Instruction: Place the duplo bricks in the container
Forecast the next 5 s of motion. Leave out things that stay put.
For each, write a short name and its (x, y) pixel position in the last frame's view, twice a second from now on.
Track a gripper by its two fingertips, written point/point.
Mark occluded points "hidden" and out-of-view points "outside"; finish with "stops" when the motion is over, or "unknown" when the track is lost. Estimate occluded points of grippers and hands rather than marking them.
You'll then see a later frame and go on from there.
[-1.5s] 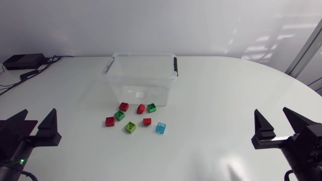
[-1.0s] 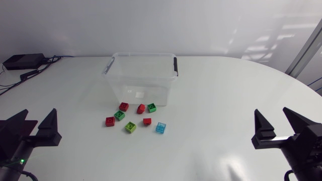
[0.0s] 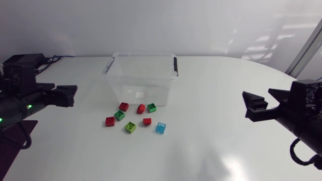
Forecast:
red duplo brick: (110, 122) (110, 122) (110, 122) (110, 122) (112, 126) (108, 112) (104, 92) (105, 78) (106, 75) (102, 73) (103, 71)
robot's left gripper: (58, 89)/(81, 92) (87, 99)/(100, 105) (104, 113)/(109, 126) (108, 122)/(110, 136) (114, 125)/(114, 133) (110, 116)/(110, 123) (105, 93)/(106, 100) (106, 77)/(107, 84) (107, 76)/(109, 83) (104, 74)/(105, 81) (103, 74)/(105, 81)
robot's right gripper: (241, 94)/(268, 91) (218, 111)/(239, 107) (205, 134)/(220, 122) (190, 144)/(202, 129) (171, 142)/(182, 125) (164, 135)/(173, 121) (163, 132)/(171, 120) (163, 135)/(170, 121) (160, 134)/(167, 119) (157, 135)/(164, 121) (158, 132)/(161, 126)

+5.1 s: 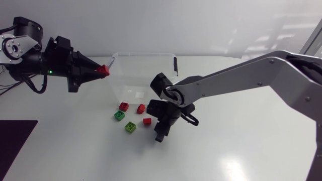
red duplo brick: (103, 71) (114, 78) (125, 85) (132, 89) stops
translucent blue duplo brick: hidden hidden hidden (162, 73) (161, 90) (156, 89) (156, 89) hidden hidden hidden hidden
lime green duplo brick: (130, 127) (130, 127) (130, 127) (130, 127) (130, 127) (131, 127) (131, 127) (128, 124) (116, 104) (98, 68) (100, 45)
robot's left gripper: (105, 72)/(106, 78) (121, 61)/(125, 66) (111, 50)/(122, 62) (111, 93)/(121, 107) (119, 115)/(129, 128) (122, 122)/(132, 136) (126, 127)/(134, 136) (126, 129)/(130, 134) (114, 109)/(119, 114) (96, 76)/(103, 81) (98, 47)/(105, 52)
robot's right gripper: (159, 133)/(162, 127) (160, 117)/(164, 110) (163, 86)/(168, 81) (159, 67)/(164, 63) (156, 69)/(166, 62) (156, 69)/(172, 58) (151, 103)/(166, 90) (142, 114)/(160, 103) (137, 120)/(157, 115) (136, 121)/(154, 118) (140, 121)/(154, 119)

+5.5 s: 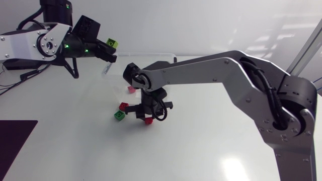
red duplo brick: (132, 89) (134, 92) (136, 95) (138, 98) (138, 98) (138, 98) (138, 98) (138, 98) hidden hidden hidden
lime green duplo brick: (112, 44) (118, 61) (124, 79) (129, 93) stops
red duplo brick: (148, 121) (153, 98) (158, 74) (161, 59) (161, 74) (160, 100) (160, 100) hidden (160, 100) stops
green duplo brick: (119, 116) (119, 116) (119, 116) (119, 116) (119, 116) (120, 115) (120, 116) (118, 115) (104, 95) (96, 78) (92, 60)
robot's left gripper: (110, 50)/(116, 54) (119, 57)/(126, 61) (110, 54)/(125, 61) (102, 81)/(115, 94) (109, 102)/(120, 115) (114, 111)/(123, 123) (118, 118)/(123, 124) (116, 117)/(120, 122) (104, 100)/(109, 105) (93, 69)/(99, 74) (93, 62)/(98, 68)
robot's right gripper: (146, 120)/(153, 119) (147, 102)/(155, 101) (153, 72)/(162, 72) (158, 57)/(166, 58) (157, 61)/(167, 62) (152, 71)/(173, 71) (148, 96)/(170, 92) (133, 119)/(154, 113) (128, 122)/(147, 117) (130, 115)/(148, 111) (132, 112)/(147, 110)

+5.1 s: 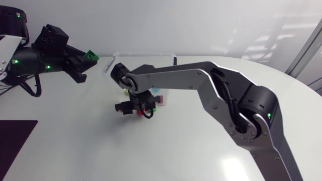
green duplo brick: (91, 57) (89, 55) (89, 55) (104, 50) hidden (128, 88) stops
red duplo brick: (141, 110) (140, 110) (141, 109) hidden hidden (155, 53) (161, 83) hidden hidden hidden hidden
red duplo brick: (124, 107) (124, 107) (124, 107) (124, 107) (124, 107) (124, 107) (124, 107) (124, 107) (124, 107) (123, 107) (117, 103)
robot's left gripper: (92, 60)/(98, 66) (90, 58)/(96, 64) (90, 59)/(96, 65) (104, 54)/(109, 59) (120, 58)/(128, 64) (94, 48)/(110, 59) (103, 92)/(117, 105) (117, 109)/(129, 119) (121, 107)/(133, 116) (125, 108)/(130, 113) (119, 106)/(124, 110)
robot's right gripper: (134, 112)/(147, 110) (137, 110)/(145, 109) (138, 109)/(143, 108) (131, 107)/(137, 105) (129, 78)/(136, 76) (151, 49)/(157, 49) (150, 64)/(167, 63) (147, 75)/(171, 72) (142, 106)/(163, 100) (143, 118)/(162, 112) (144, 112)/(162, 107)

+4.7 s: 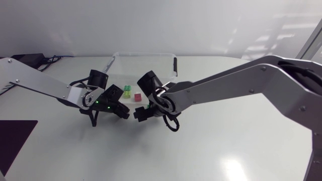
red duplo brick: (123, 107) (113, 100) (108, 99) (103, 97) (102, 96) (101, 95) (100, 85) (99, 75) (107, 74) (120, 78) (132, 83)
green duplo brick: (151, 108) hidden hidden (151, 109) (151, 109) (151, 109) hidden hidden hidden hidden (154, 94)
robot's left gripper: (124, 110)/(129, 113) (114, 102)/(119, 106) (107, 98)/(113, 102) (106, 100)/(111, 104) (105, 99)/(110, 103) (104, 98)/(109, 102) (103, 100)/(108, 104) (102, 94)/(108, 98) (112, 62)/(118, 66) (121, 58)/(130, 62) (101, 35)/(120, 45)
robot's right gripper: (144, 114)/(163, 109) (143, 111)/(161, 106) (144, 109)/(161, 105) (147, 109)/(159, 106) (149, 110)/(158, 107) (149, 110)/(157, 108) (149, 110)/(155, 108) (146, 105)/(154, 103) (141, 74)/(150, 73) (148, 67)/(156, 66) (148, 67)/(164, 66)

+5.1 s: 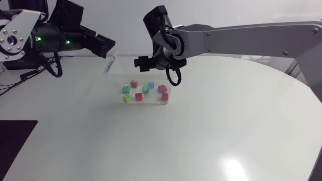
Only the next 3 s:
green duplo brick: (146, 89) (137, 87) stops
robot's left gripper: (96, 38)/(117, 48) (64, 49)/(90, 60) (39, 64)/(70, 77) (31, 81)/(64, 94) (24, 90)/(59, 101) (28, 100)/(62, 108) (39, 109)/(68, 113)
robot's right gripper: (147, 67)/(166, 66) (187, 57)/(211, 56) (229, 69)/(257, 70) (251, 85)/(282, 86) (256, 94)/(288, 94) (258, 102)/(290, 101) (255, 109)/(285, 109)

